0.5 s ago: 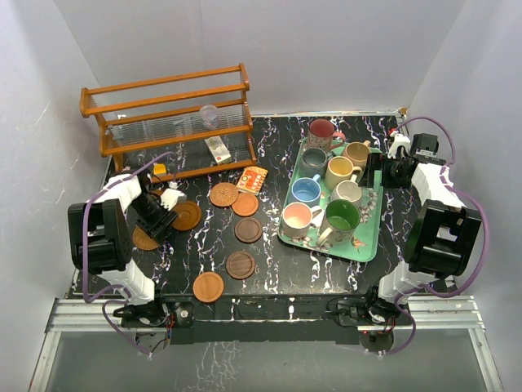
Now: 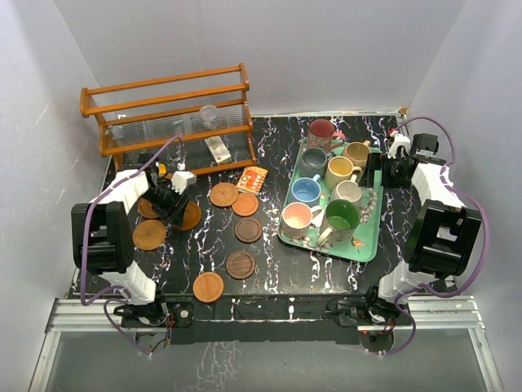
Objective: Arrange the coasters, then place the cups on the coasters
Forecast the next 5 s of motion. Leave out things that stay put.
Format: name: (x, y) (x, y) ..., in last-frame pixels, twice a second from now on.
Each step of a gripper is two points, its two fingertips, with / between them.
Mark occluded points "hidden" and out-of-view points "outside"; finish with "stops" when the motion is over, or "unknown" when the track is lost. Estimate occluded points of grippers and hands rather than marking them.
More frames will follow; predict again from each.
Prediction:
robot's left gripper: (174, 219)/(182, 226) (185, 213)/(194, 218) (187, 204)/(196, 210) (188, 203)/(199, 208) (183, 180)/(197, 186) (149, 177)/(165, 178) (147, 186)/(161, 186) (147, 188)/(160, 189) (148, 186)/(161, 186) (148, 175)/(161, 174) (162, 167)/(176, 169)

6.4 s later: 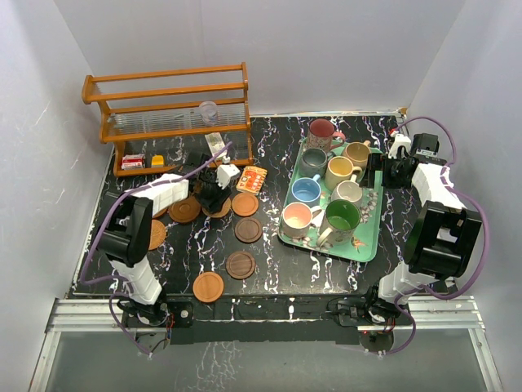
woven rattan coaster: (216, 205) (219, 227) (201, 240) (186, 246) (180, 237) (179, 234) stops
robot's left gripper: (213, 202)/(221, 211) (216, 223)/(221, 233) (190, 248)/(195, 257) (181, 235)/(188, 243) (178, 226)/(186, 232) (183, 218)/(190, 224) (182, 219)/(189, 225) (179, 230)/(186, 236) (183, 230)/(190, 236) (183, 229)/(191, 236) (204, 207)/(213, 219)

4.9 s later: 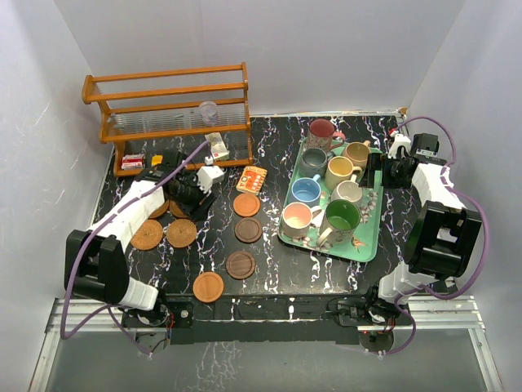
light orange wooden coaster: (246, 204) (246, 204) (246, 204) (236, 204) (225, 203) (219, 202) stops
robot's left gripper: (198, 208)/(207, 219) (233, 195)/(242, 207) (234, 192)/(243, 201) (222, 192)/(229, 199) (206, 193)/(213, 199) (200, 192)/(208, 197) (200, 194)/(207, 200) (199, 196)/(206, 202) (199, 195)/(208, 202) (205, 198)/(215, 211) (212, 247)/(214, 266)
robot's right gripper: (360, 184)/(385, 185) (364, 177)/(390, 177) (366, 174)/(392, 173) (365, 175)/(391, 174) (364, 176)/(390, 175) stops

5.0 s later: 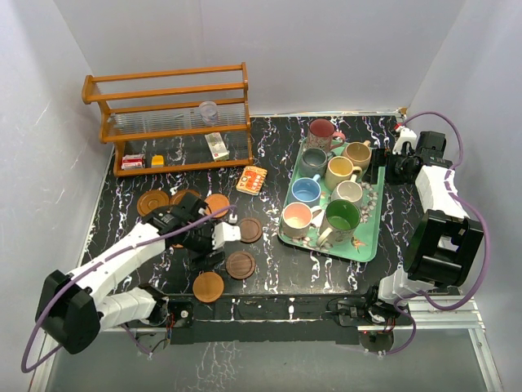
light orange wooden coaster: (208, 287) (208, 286) (210, 277) (214, 242) (215, 234) stops
dark walnut coaster: (248, 229) (248, 229) (248, 229) (248, 229) (248, 229) (248, 229) (248, 228) (249, 222) (247, 212) (246, 206) (245, 204)
robot's left gripper: (212, 250)/(213, 269) (212, 260)/(211, 278) (213, 248)/(216, 264) (210, 214)/(217, 228) (207, 206)/(215, 219) (228, 198)/(236, 214) (245, 210)/(250, 226) (244, 201)/(250, 216) (234, 189)/(243, 203) (231, 184)/(240, 198) (229, 184)/(238, 197)

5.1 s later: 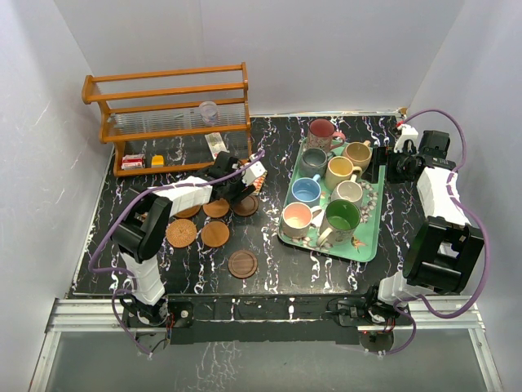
dark walnut coaster: (242, 264) (242, 264) (242, 264) (242, 262) (242, 257) (243, 244) (243, 233) stops
robot's left gripper: (228, 183)/(237, 197) (227, 185)/(237, 199) (237, 193)/(244, 211) (241, 244)/(241, 264) (240, 226)/(243, 245) (237, 211)/(243, 229) (232, 205)/(239, 223) (234, 192)/(245, 213) (227, 178)/(244, 198) (227, 180)/(244, 201) (228, 182)/(244, 203)
robot's right gripper: (363, 176)/(388, 175) (363, 176)/(388, 175) (362, 177)/(387, 176) (362, 177)/(387, 176) (363, 177)/(388, 176) (363, 177)/(388, 176) (363, 177)/(388, 176) (364, 176)/(389, 175) (344, 194)/(366, 181) (344, 209)/(354, 200) (345, 208)/(347, 206)

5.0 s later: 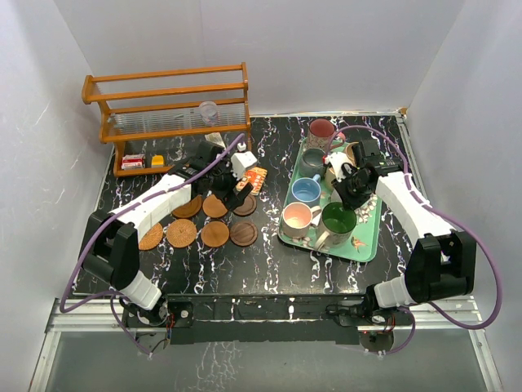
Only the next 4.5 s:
floral mug with green interior: (336, 225) (334, 226) (333, 227) (329, 191) (325, 181) (325, 181) (324, 182) (322, 183) (313, 181) (278, 166)
robot's left gripper: (228, 183)/(244, 204) (245, 191)/(256, 215) (251, 189)/(261, 214) (284, 183)/(291, 209) (300, 187)/(306, 204) (301, 189)/(307, 202) (304, 195)/(306, 199) (300, 194)/(302, 198) (292, 189)/(294, 193) (264, 175)/(266, 178)
robot's right gripper: (345, 208)/(347, 206) (343, 211)/(345, 209) (345, 215)/(347, 214) (345, 178)/(347, 177) (335, 172)/(337, 171) (335, 174)/(337, 173) (334, 175)/(337, 174) (328, 177)/(334, 175) (322, 176)/(333, 171) (320, 160)/(331, 155)

